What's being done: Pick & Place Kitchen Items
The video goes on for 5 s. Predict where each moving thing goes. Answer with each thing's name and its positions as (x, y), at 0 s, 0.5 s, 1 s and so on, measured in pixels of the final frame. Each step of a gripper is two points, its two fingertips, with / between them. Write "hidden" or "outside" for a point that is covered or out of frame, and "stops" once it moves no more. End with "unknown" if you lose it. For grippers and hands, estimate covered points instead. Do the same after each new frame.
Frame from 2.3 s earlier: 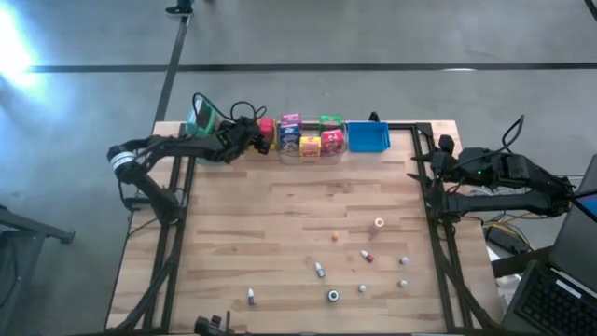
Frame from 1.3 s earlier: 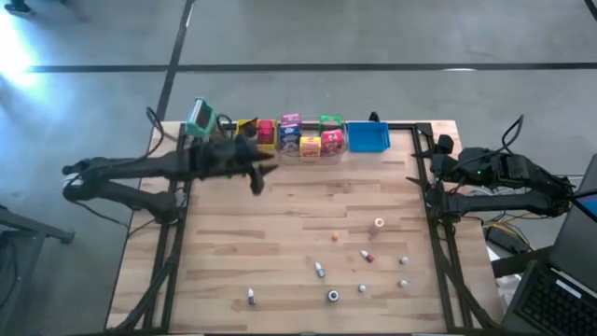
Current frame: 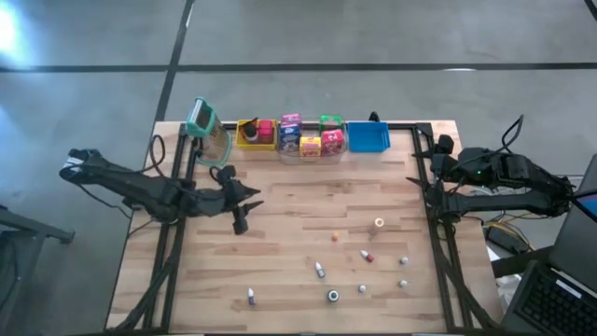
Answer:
robot's left gripper: (260, 190)/(263, 199) (254, 201)/(257, 211) (246, 221)/(248, 230) (239, 244)/(238, 257) (236, 249)/(231, 263) (246, 267)/(237, 278) (249, 284)/(241, 292) (252, 284)/(246, 295) (258, 283)/(255, 295) (254, 275)/(259, 285) (258, 292)/(266, 298)

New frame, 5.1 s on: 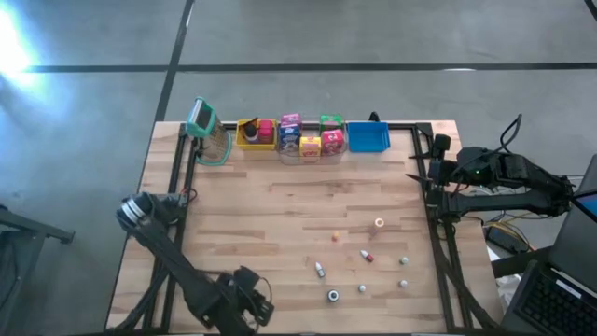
small dark blue bottle with white cap: hidden hidden hidden hidden hidden hidden hidden (281, 265) (279, 247) (277, 216) (279, 190)
robot's left gripper: (257, 292)/(265, 298) (243, 295)/(254, 298) (243, 302)/(258, 304) (245, 299)/(258, 301) (246, 299)/(259, 301) (249, 302)/(256, 303) (250, 295)/(256, 296) (270, 269)/(275, 273) (286, 234)/(290, 239) (277, 192)/(281, 197) (280, 192)/(283, 198)
robot's right gripper: (406, 175)/(407, 160) (406, 176)/(408, 158) (405, 178)/(408, 157) (405, 180)/(408, 155) (405, 178)/(408, 156) (405, 177)/(408, 158) (406, 175)/(408, 159) (406, 175)/(408, 159) (405, 175)/(405, 156) (384, 176)/(387, 152) (356, 179)/(360, 155)

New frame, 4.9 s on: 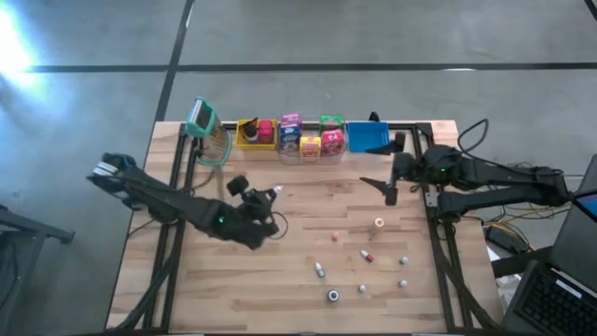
small dark blue bottle with white cap: (275, 191) (292, 186) (306, 182) (314, 181) (319, 181) (321, 179) (324, 175) (334, 166) hidden hidden hidden
robot's left gripper: (272, 188)/(275, 193) (290, 188)/(292, 194) (308, 181)/(310, 188) (311, 178)/(312, 184) (323, 176)/(324, 182) (322, 174)/(324, 181) (322, 174)/(324, 182) (305, 160)/(310, 177) (294, 160)/(300, 175) stops
robot's right gripper: (360, 178)/(364, 153) (345, 184)/(348, 163) (325, 194)/(323, 176) (322, 187)/(321, 173) (322, 185)/(321, 172) (322, 182)/(321, 174) (321, 177)/(321, 173) (341, 157)/(342, 154) (366, 123)/(368, 122) stops

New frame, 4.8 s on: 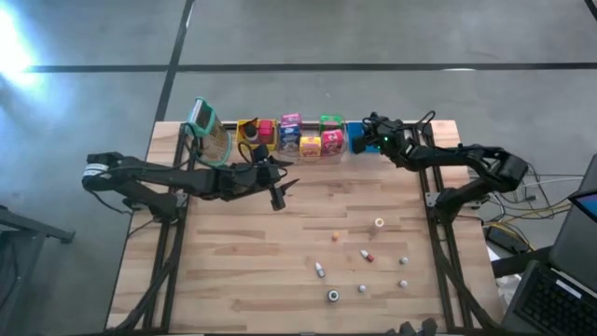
robot's right gripper: (363, 125)/(365, 124) (362, 127)/(364, 126) (353, 128)/(355, 127) (354, 127)/(356, 126) (354, 127)/(355, 126) (352, 130)/(354, 128) (351, 129)/(356, 126) (354, 120)/(361, 116) (359, 128)/(363, 123) (355, 176)/(357, 170) (339, 196)/(340, 188)

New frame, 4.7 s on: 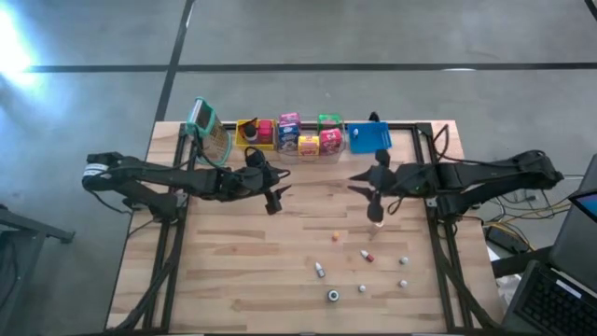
robot's right gripper: (348, 186)/(349, 179) (341, 208)/(342, 200) (344, 234)/(344, 227) (342, 246)/(342, 237) (337, 239)/(337, 228) (338, 237)/(337, 228) (336, 238)/(336, 227) (335, 240)/(335, 231) (335, 237)/(335, 232) (339, 232)/(339, 229) (352, 182)/(353, 179)

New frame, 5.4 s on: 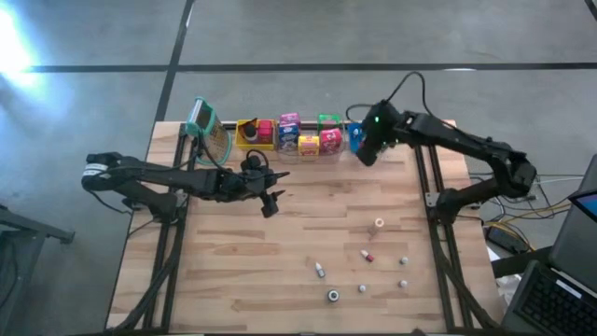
robot's right gripper: (363, 143)/(365, 140) (363, 134)/(365, 132) (361, 130)/(364, 128) (360, 130)/(363, 127) (359, 130)/(364, 124) (359, 124)/(366, 117) (351, 168)/(353, 161) (364, 217)/(365, 212) (395, 238)/(397, 233) (403, 244)/(407, 238) (404, 254)/(408, 249)

